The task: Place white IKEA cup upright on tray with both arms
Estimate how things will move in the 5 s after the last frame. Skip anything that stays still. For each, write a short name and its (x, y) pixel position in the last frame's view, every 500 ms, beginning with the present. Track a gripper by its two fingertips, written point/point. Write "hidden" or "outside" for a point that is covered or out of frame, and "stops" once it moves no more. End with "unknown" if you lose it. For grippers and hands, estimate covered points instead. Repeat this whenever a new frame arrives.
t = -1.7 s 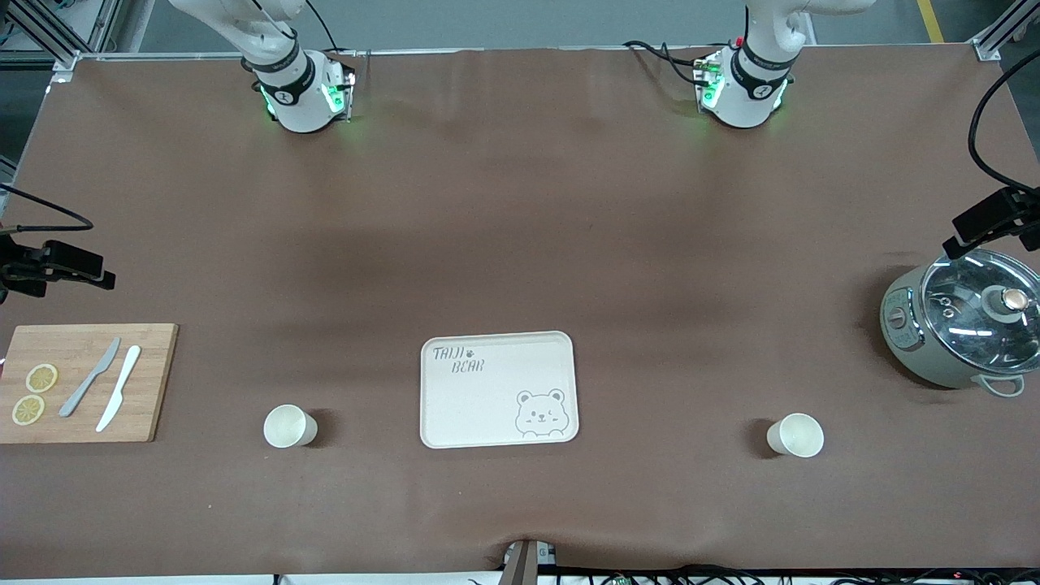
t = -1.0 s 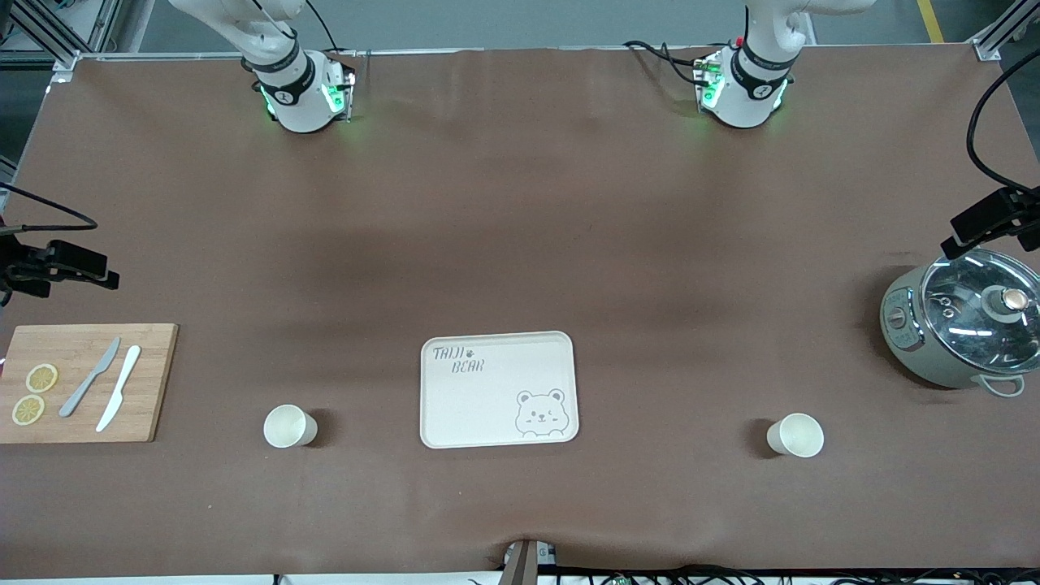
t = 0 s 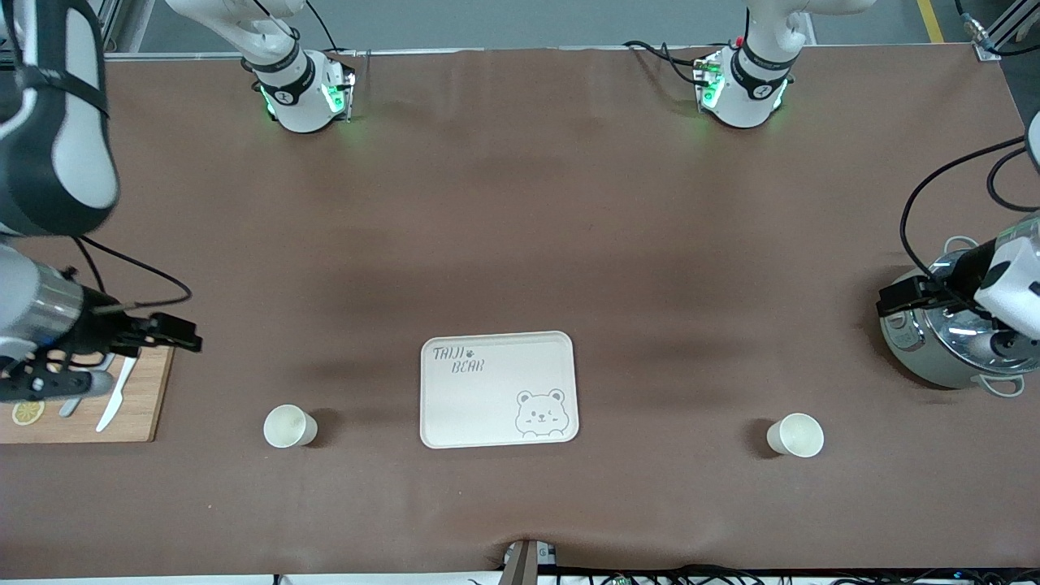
white cup: (291, 427) (291, 427) (291, 427) (291, 427) (291, 427) (291, 427) (291, 427) (292, 429) (292, 431) (330, 422) (368, 414)
white cup: (795, 435) (795, 435) (795, 435) (795, 435) (795, 435) (795, 435) (799, 437) (794, 439) (788, 440) (724, 423) (659, 405)
robot's left gripper: (881, 312)/(945, 308) (865, 364)/(927, 362) (843, 416)/(901, 414) (826, 433)/(880, 432) (809, 436)/(859, 435) (797, 436)/(842, 436) (810, 439)/(819, 438) (811, 449)/(813, 449) (800, 440)/(803, 440) (726, 425)/(728, 424) (661, 405)/(663, 404)
robot's right gripper: (143, 352)/(200, 347) (201, 399)/(252, 396) (216, 425)/(264, 423) (235, 433)/(281, 430) (248, 435)/(293, 432) (255, 436)/(298, 432) (268, 436)/(291, 434) (279, 435)/(283, 435) (280, 436)/(282, 435) (296, 431)/(298, 431) (341, 421)/(343, 421)

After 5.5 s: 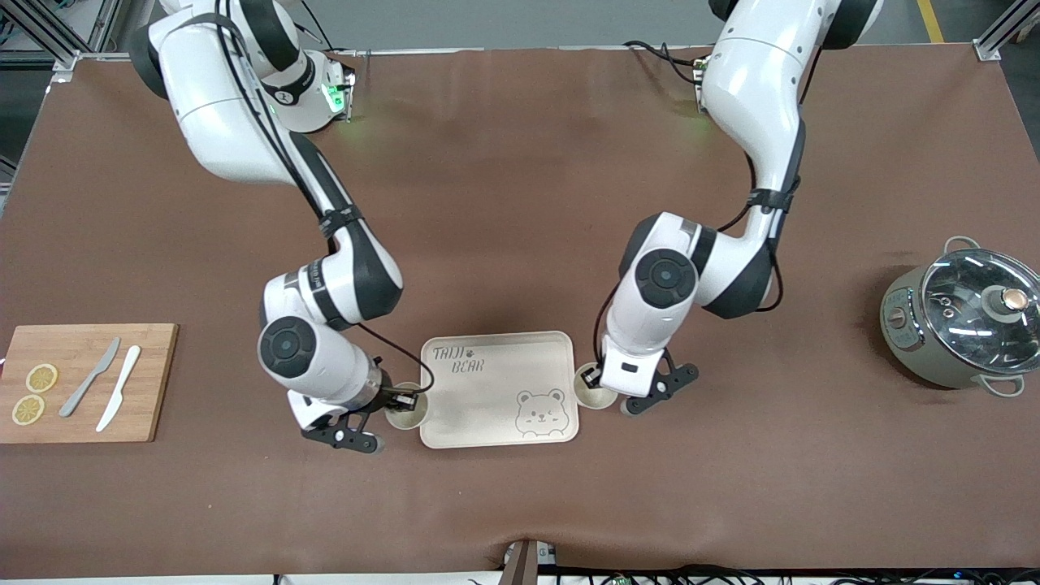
white cup: (406, 406) (430, 405) (446, 405) (451, 405) stops
white cup: (595, 387) (565, 378) (546, 374) stops
robot's left gripper: (606, 382)/(608, 380) (570, 371)/(571, 369) (557, 369)/(559, 368) (548, 370)/(560, 363) (534, 382)/(572, 360) (582, 399)/(624, 373) (658, 397)/(704, 374) (740, 378)/(791, 363) (806, 354)/(863, 348) (867, 331)/(931, 330) (897, 319)/(964, 317)
robot's right gripper: (398, 405)/(400, 406) (432, 402)/(433, 402) (439, 405)/(441, 405) (444, 405)/(446, 405) (434, 403)/(454, 408) (411, 398)/(454, 409) (357, 334)/(409, 347) (225, 242)/(286, 247) (58, 234)/(118, 235) stops

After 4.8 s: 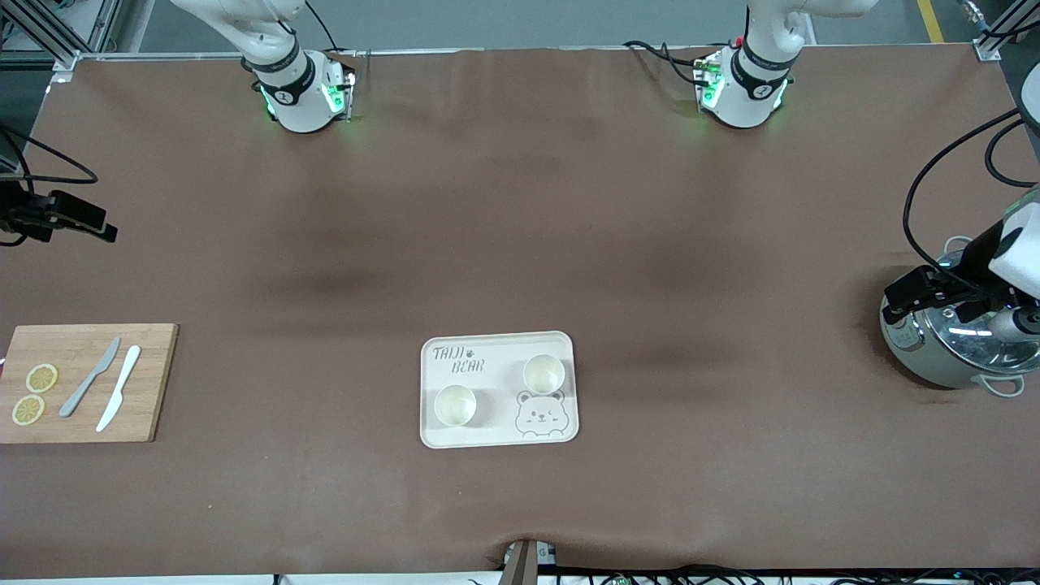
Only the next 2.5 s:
robot's left gripper: (888, 319)/(955, 317) (917, 319)/(984, 316) (921, 319)/(989, 318) (917, 268)/(987, 267) (900, 260)/(968, 259) (894, 254)/(966, 252)

